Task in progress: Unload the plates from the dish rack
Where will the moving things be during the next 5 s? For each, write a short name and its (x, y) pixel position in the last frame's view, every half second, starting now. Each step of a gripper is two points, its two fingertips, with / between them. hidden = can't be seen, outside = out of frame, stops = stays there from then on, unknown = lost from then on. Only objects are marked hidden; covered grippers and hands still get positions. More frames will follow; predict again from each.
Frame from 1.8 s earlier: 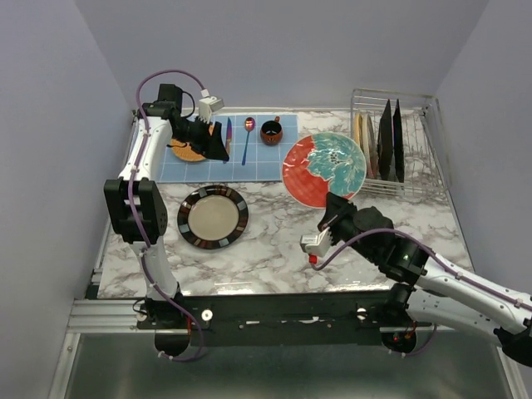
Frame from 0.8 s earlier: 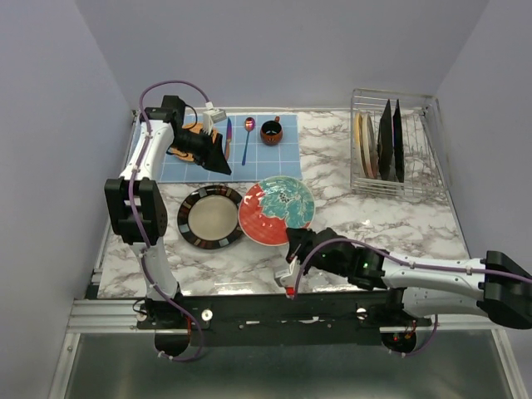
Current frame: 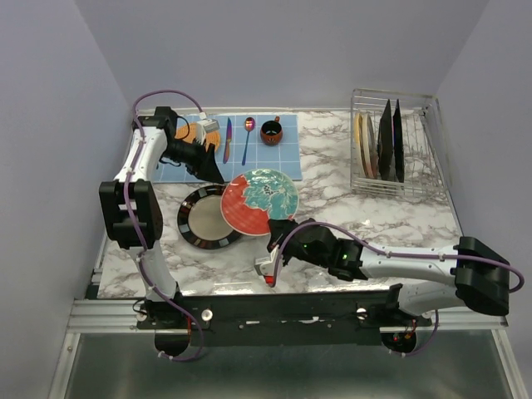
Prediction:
red and teal round plate: (259, 202) (257, 201) (255, 201) (256, 203) (257, 205) (258, 207) (258, 210) (259, 212) (260, 214) (259, 211) (261, 208)
robot's left gripper: (218, 176)/(224, 181) (226, 175)/(229, 180) (232, 168)/(235, 174) (230, 156)/(234, 162) (237, 171)/(240, 176) (242, 179)/(244, 185) (249, 185)/(250, 189) (248, 191)/(250, 194) (248, 196)/(249, 197) (246, 194)/(246, 194) (245, 192)/(245, 192)
robot's right gripper: (268, 223)/(267, 223) (265, 223)/(265, 222) (264, 223)/(264, 223) (268, 228)/(268, 228) (268, 228)/(268, 227) (268, 228)/(268, 228) (269, 232)/(269, 232) (270, 233)/(270, 233) (273, 235)/(273, 235) (273, 231)/(273, 231) (272, 230)/(272, 230)

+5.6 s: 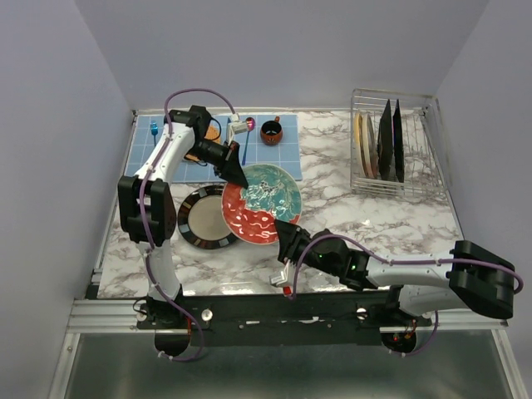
red and teal round plate: (262, 204) (264, 203) (250, 197) (231, 196) (221, 203) (217, 209) (216, 212) (217, 217) (218, 219) stops
beige plate with dark striped rim: (213, 217) (213, 217) (213, 217) (213, 217) (213, 217) (216, 218) (219, 220) (221, 223) stops
robot's left gripper: (249, 185)/(249, 185) (249, 185)/(249, 185) (237, 181)/(237, 181) (218, 179)/(218, 179) (206, 188)/(206, 188) (202, 195)/(202, 195) (201, 199)/(201, 199) (202, 204)/(202, 204) (203, 207)/(203, 207) (204, 210)/(205, 209) (199, 209)/(201, 209)
robot's right gripper: (276, 225)/(273, 223) (277, 225)/(273, 221) (285, 226)/(281, 222) (289, 226)/(286, 222) (291, 228)/(288, 224) stops

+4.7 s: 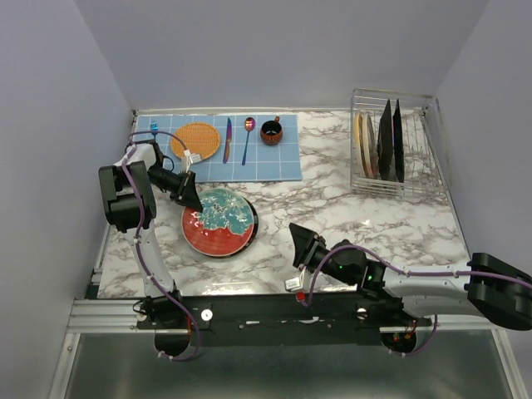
robot's left gripper: (202, 210)/(203, 210) (200, 209)/(202, 209) (204, 209)/(206, 210) (201, 209)/(205, 210) (200, 207)/(204, 209) (199, 207)/(205, 209) (199, 208)/(206, 211) (196, 208)/(204, 212) (191, 205)/(199, 209) (183, 200)/(192, 205) (184, 185)/(193, 191)
robot's right gripper: (291, 230)/(288, 226) (291, 230)/(288, 227) (291, 229)/(288, 227) (291, 229)/(288, 227) (291, 230)/(288, 227) (291, 229)/(288, 227) (291, 229)/(288, 227) (291, 229)/(288, 227) (292, 230)/(290, 227) (292, 230)/(290, 228) (282, 207)/(281, 201)

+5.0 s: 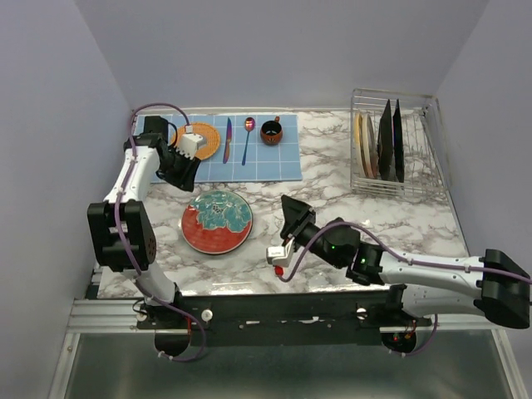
red and teal round plate: (217, 222) (217, 222) (217, 222) (217, 222) (217, 222) (217, 222) (217, 222) (212, 222) (199, 223) (180, 225) (164, 227)
beige plate with dark striped rim: (218, 223) (218, 223) (218, 223) (218, 223) (218, 223) (218, 223) (218, 223) (213, 223) (200, 223) (181, 225) (166, 227)
robot's left gripper: (185, 184)/(194, 190) (217, 192)/(225, 199) (235, 193)/(248, 205) (234, 197)/(251, 210) (237, 200)/(255, 214) (239, 204)/(256, 219) (236, 202)/(253, 217) (232, 202)/(250, 216) (219, 204)/(237, 217) (197, 207)/(216, 219) (181, 209)/(200, 221)
robot's right gripper: (281, 204)/(281, 198) (299, 151)/(304, 141) (326, 159)/(333, 150) (326, 162)/(333, 152) (326, 165)/(332, 155) (325, 168)/(331, 158) (325, 170)/(331, 160) stops

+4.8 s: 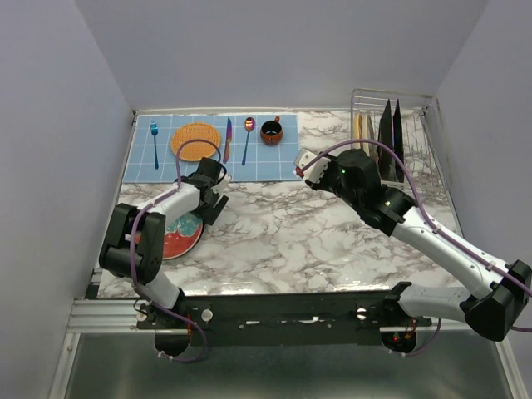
red and teal round plate: (168, 227) (160, 228) (156, 228) stops
beige plate with dark striped rim: (170, 227) (162, 228) (158, 228) stops
robot's left gripper: (187, 209)/(206, 221) (178, 210)/(198, 221) (173, 209)/(192, 220) (173, 203)/(194, 214) (186, 181)/(208, 192) (216, 160)/(235, 173) (224, 162)/(242, 174) stops
robot's right gripper: (322, 169)/(327, 159) (322, 169)/(327, 159) (322, 169)/(327, 159) (322, 169)/(327, 159) (327, 162)/(333, 152) (372, 128)/(381, 122) (391, 141)/(402, 136) (393, 148)/(404, 144) (396, 153)/(406, 149) (397, 152)/(407, 149) (394, 152)/(402, 149)

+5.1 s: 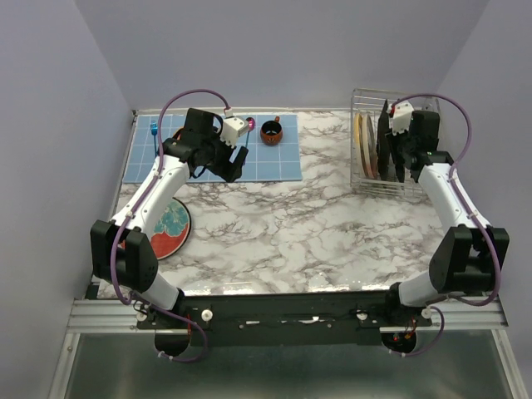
square floral plate with black back: (398, 141) (397, 140) (397, 140) (402, 144) (409, 131) (421, 107) (383, 109) (339, 127) (330, 155) (313, 158) (302, 160)
robot's left gripper: (223, 161)/(241, 174) (223, 162)/(241, 175) (223, 166)/(241, 179) (223, 166)/(241, 179) (223, 166)/(241, 179) (227, 165)/(244, 178) (231, 161)/(248, 174) (233, 160)/(249, 172) (231, 145)/(239, 150) (237, 156)/(242, 158) (245, 153)/(251, 152)
robot's right gripper: (393, 152)/(401, 149) (392, 151)/(394, 150) (394, 151)/(395, 150) (399, 151)/(400, 150) (407, 139)/(409, 138) (429, 119)/(431, 118) (395, 126)/(396, 125) (351, 146)/(351, 144) (342, 178)/(342, 176) (325, 185)/(325, 184) (314, 183)/(314, 182)

